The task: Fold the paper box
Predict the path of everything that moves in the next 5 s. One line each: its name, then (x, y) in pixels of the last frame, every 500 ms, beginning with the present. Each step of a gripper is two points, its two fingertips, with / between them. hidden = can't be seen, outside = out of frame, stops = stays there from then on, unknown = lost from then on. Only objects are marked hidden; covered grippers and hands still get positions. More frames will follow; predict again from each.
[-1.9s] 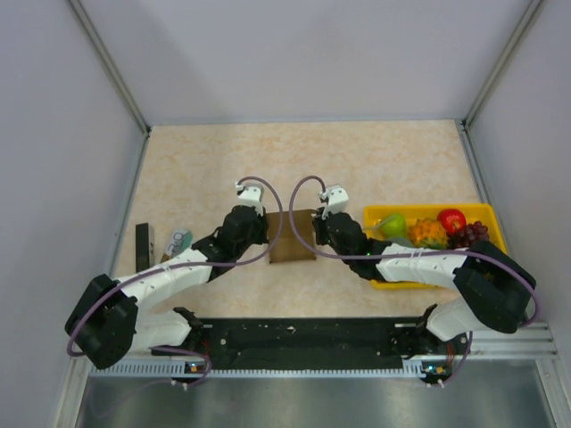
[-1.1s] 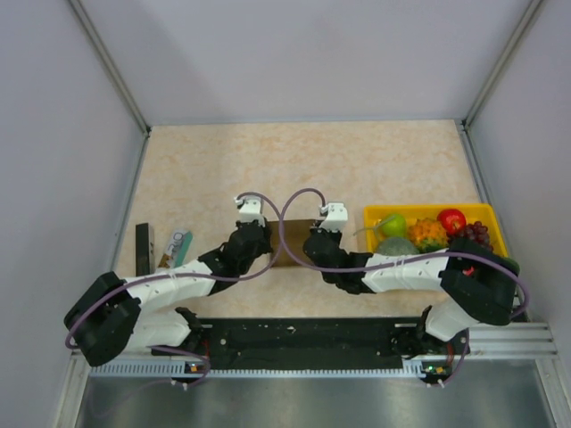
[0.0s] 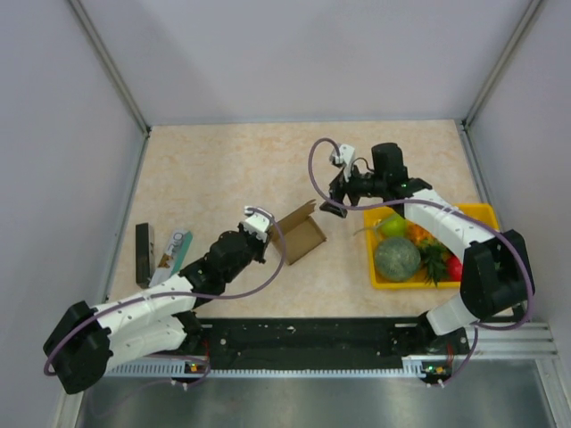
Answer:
brown cardboard box: (299, 234) (301, 236) (301, 237) (300, 238) (300, 236) (299, 235) (297, 234) (290, 233) (286, 236) (283, 240) (283, 245)
robot's left gripper: (271, 233)/(271, 233) (273, 235)/(273, 235) (273, 235)/(273, 235) (272, 236)/(272, 236) (272, 235)/(272, 235) (273, 235)/(273, 235) (269, 233)/(269, 233) (259, 222)/(259, 222) (262, 225)/(262, 225) (262, 227)/(262, 227) (262, 231)/(262, 231)
robot's right gripper: (321, 207)/(330, 187) (319, 223)/(321, 204) (315, 219)/(315, 211) (316, 213)/(316, 213) (315, 213)/(315, 210) (313, 213)/(313, 208) (312, 212)/(312, 212) (304, 226)/(304, 226) (305, 225)/(305, 225) (304, 233)/(304, 233) (303, 239)/(303, 239)

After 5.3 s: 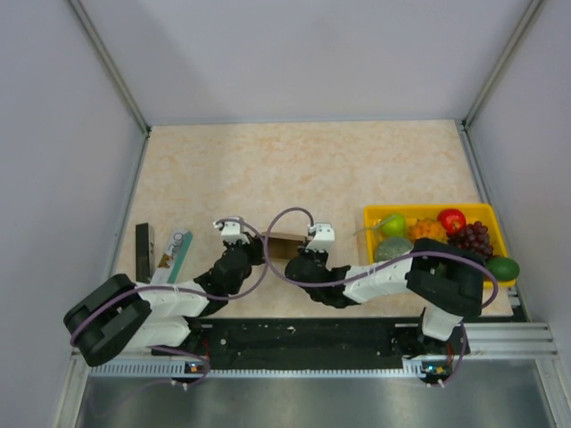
brown cardboard box: (285, 247) (287, 251) (287, 252) (287, 254) (286, 255) (285, 256) (288, 260) (290, 262) (290, 260) (289, 254) (289, 252)
robot's left gripper: (262, 238)/(262, 238) (265, 244)/(265, 244) (265, 244)/(265, 244) (265, 247)/(265, 247) (257, 258)/(271, 259) (252, 267)/(261, 268) (260, 251)/(260, 251) (273, 266)/(273, 266) (277, 264)/(277, 264) (265, 257)/(275, 258) (249, 248)/(271, 249)
robot's right gripper: (301, 251)/(301, 251) (302, 264)/(314, 263) (319, 236)/(343, 238) (270, 239)/(273, 240) (267, 246)/(268, 247) (267, 251)/(268, 252) (272, 258)/(274, 259) (274, 259)/(275, 259) (292, 267)/(292, 267) (299, 256)/(300, 256) (306, 248)/(319, 247)

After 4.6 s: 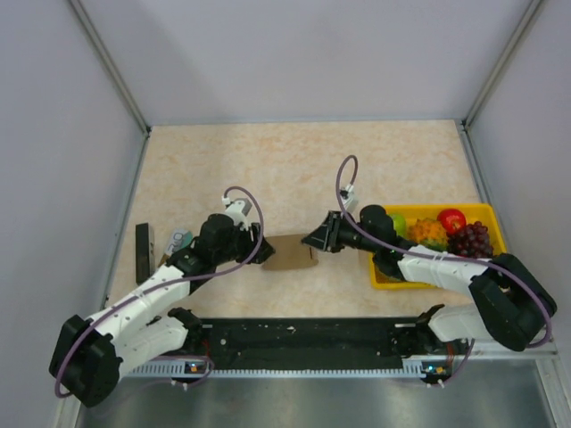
robot's left gripper: (261, 248)/(273, 250) (252, 252)/(270, 252) (262, 252)/(277, 252) (268, 250)/(278, 251) (267, 250)/(280, 250) (248, 238)/(269, 239) (209, 240)/(230, 236) stops
robot's right gripper: (302, 240)/(305, 239) (308, 251)/(321, 249) (299, 243)/(311, 241) (302, 250)/(309, 248) (300, 250)/(311, 248) (306, 247)/(325, 232) (300, 289)/(303, 273) (294, 279)/(295, 271) (293, 267)/(293, 267) (290, 258)/(290, 258) (294, 250)/(294, 250)

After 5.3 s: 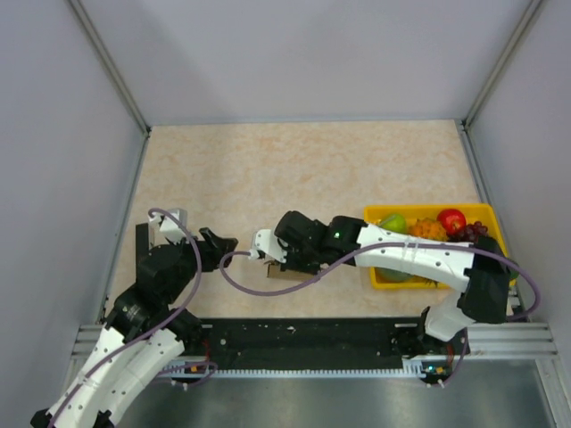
brown cardboard box: (292, 267) (296, 278) (302, 255) (299, 240) (294, 229) stops
robot's left gripper: (213, 241)/(235, 239) (226, 251)/(243, 249) (213, 249)/(230, 246) (203, 246)/(221, 239) (210, 245)/(226, 241) (196, 239)/(215, 236) (226, 218)/(251, 218) (247, 215)/(259, 223) (263, 219)/(269, 227) (263, 214)/(268, 220) (265, 217)/(267, 220)
robot's right gripper: (299, 264)/(299, 264) (299, 269)/(299, 269) (304, 253)/(304, 253) (302, 222)/(302, 222) (297, 220)/(297, 220) (291, 215)/(294, 204) (331, 227)/(352, 216) (327, 229)/(333, 225) (320, 221)/(325, 217) stops

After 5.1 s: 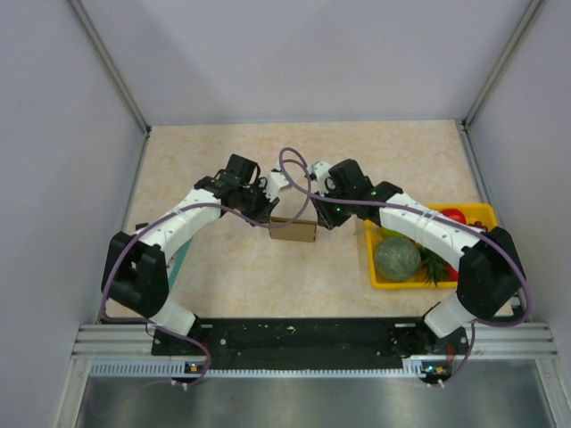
robot's left gripper: (265, 217)/(268, 221) (266, 219)/(267, 220) (267, 220)/(267, 220) (269, 220)/(269, 220) (269, 220)/(269, 220) (269, 221)/(269, 221) (269, 222)/(269, 222) (271, 223)/(271, 223) (272, 224)/(272, 224) stops

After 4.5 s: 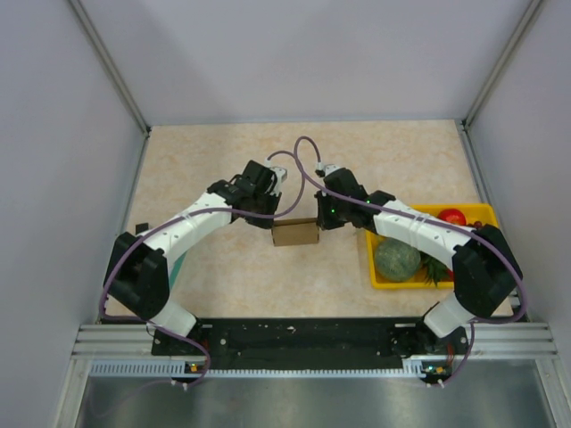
robot's right gripper: (317, 224)/(317, 224) (316, 223)/(316, 223) (316, 222)/(316, 222) (317, 223)/(317, 223) (318, 227)/(319, 227) (314, 230)/(330, 227) (311, 212)/(324, 217) (321, 216)/(326, 213) (317, 226)/(322, 223) stops

